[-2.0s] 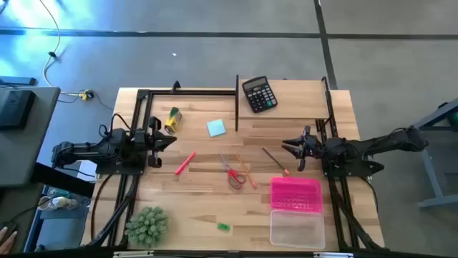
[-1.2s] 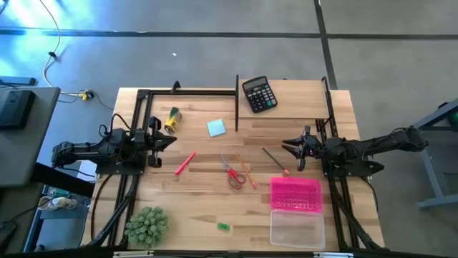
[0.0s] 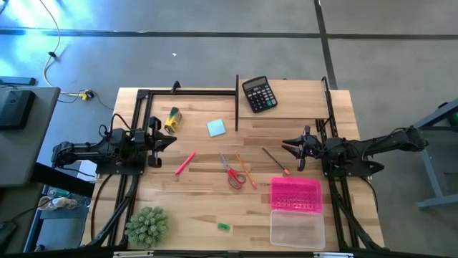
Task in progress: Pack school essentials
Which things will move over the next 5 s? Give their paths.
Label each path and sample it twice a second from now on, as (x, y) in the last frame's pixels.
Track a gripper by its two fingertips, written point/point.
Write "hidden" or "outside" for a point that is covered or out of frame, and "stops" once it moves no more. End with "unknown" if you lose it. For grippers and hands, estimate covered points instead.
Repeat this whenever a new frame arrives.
robot's right gripper: (281, 145)/(282, 142) (281, 145)/(282, 142) (281, 145)/(282, 142) (282, 141)/(283, 138) (288, 122)/(292, 117) (291, 112)/(296, 108) (288, 134)/(294, 130) (283, 156)/(290, 152) (282, 167)/(288, 163) (284, 170)/(290, 166) (283, 171)/(289, 167)

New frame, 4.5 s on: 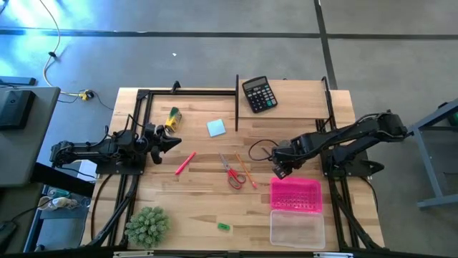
dark pencil with orange eraser cap: (276, 161) (276, 161) (276, 161) (277, 161) (277, 161) (278, 159) (274, 166) (276, 182) (287, 206) (297, 220) (300, 226)
robot's right gripper: (284, 170)/(290, 166) (283, 171)/(289, 167) (285, 173)/(290, 168) (287, 172)/(289, 170) (288, 171)/(289, 171) (286, 170)/(287, 170) (283, 178)/(284, 178) (289, 196)/(289, 195) (304, 217)/(304, 217) (315, 230)/(315, 229) (317, 234)/(317, 233)

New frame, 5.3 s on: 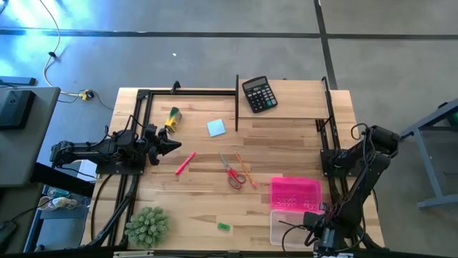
robot's left gripper: (181, 145)/(181, 145) (181, 145)/(181, 145) (182, 143)/(181, 146) (179, 136)/(176, 141) (177, 138)/(177, 143) (175, 148)/(178, 153) (177, 158)/(181, 163) (178, 163)/(182, 167) (177, 165)/(183, 169) (178, 166)/(183, 171) (180, 168)/(182, 171)
robot's right gripper: (318, 235)/(318, 233) (314, 240)/(316, 233) (292, 226)/(296, 222) (269, 199)/(273, 196) (260, 184)/(265, 181) (261, 164)/(266, 161) (265, 149)/(269, 145) stops

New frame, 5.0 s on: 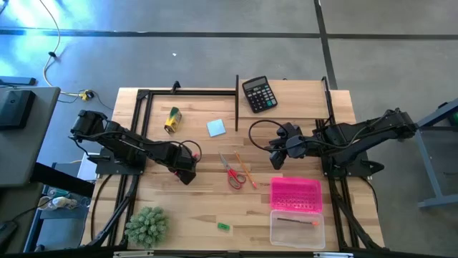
pink pen: (186, 164) (188, 165) (214, 163) (224, 160) (234, 157) (237, 155) (237, 154) (243, 166) (254, 185) (272, 205) (295, 221)
robot's left gripper: (180, 168)/(182, 171) (185, 172)/(185, 173) (208, 169)/(209, 170) (224, 165)/(224, 167) (233, 162)/(233, 164) (235, 160)/(234, 162) (235, 159)/(235, 161) (234, 159)/(233, 165) (226, 158)/(227, 167) (225, 153)/(226, 162) (225, 148)/(227, 156)
robot's right gripper: (265, 147)/(269, 143) (264, 153)/(267, 149) (250, 155)/(253, 150) (237, 158)/(238, 151) (241, 153)/(243, 145) (239, 152)/(240, 145) (239, 149)/(239, 148) (239, 150)/(239, 149) (247, 171)/(248, 170) (267, 200)/(267, 199) (285, 213)/(285, 213)

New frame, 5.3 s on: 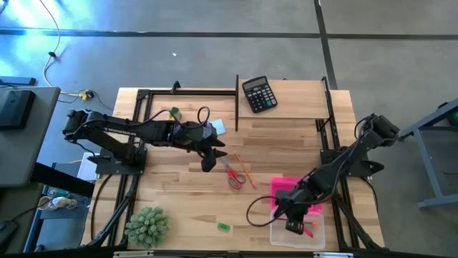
robot's left gripper: (225, 146)/(227, 153) (225, 144)/(227, 151) (225, 143)/(227, 151) (218, 149)/(220, 157) (204, 147)/(204, 155) (182, 138)/(183, 146) (177, 136)/(178, 143) stops
robot's right gripper: (290, 222)/(290, 221) (289, 224)/(289, 223) (288, 226)/(288, 221) (277, 224)/(279, 218) (254, 196)/(258, 192) (239, 176)/(242, 171) (245, 168)/(249, 163) (246, 181)/(251, 177) (250, 186)/(255, 182) (252, 188)/(257, 184) (253, 189)/(257, 186)

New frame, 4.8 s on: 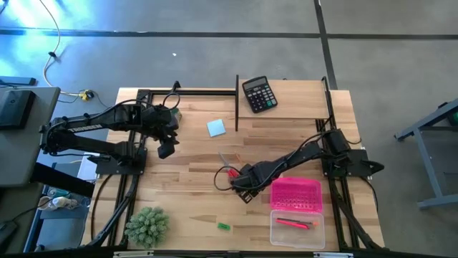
yellow-orange pencil: (246, 171) (246, 171) (245, 171) (243, 171) (249, 171) (265, 188) (284, 213) (290, 221) (295, 227) stops
robot's right gripper: (253, 189)/(258, 185) (255, 188)/(256, 187) (256, 191)/(256, 190) (255, 191)/(256, 191) (266, 192)/(267, 191) (291, 206)/(291, 205) (312, 225)/(312, 225) (324, 235)/(324, 235) (322, 239)/(322, 238) (323, 242)/(323, 236) (305, 233)/(307, 227)

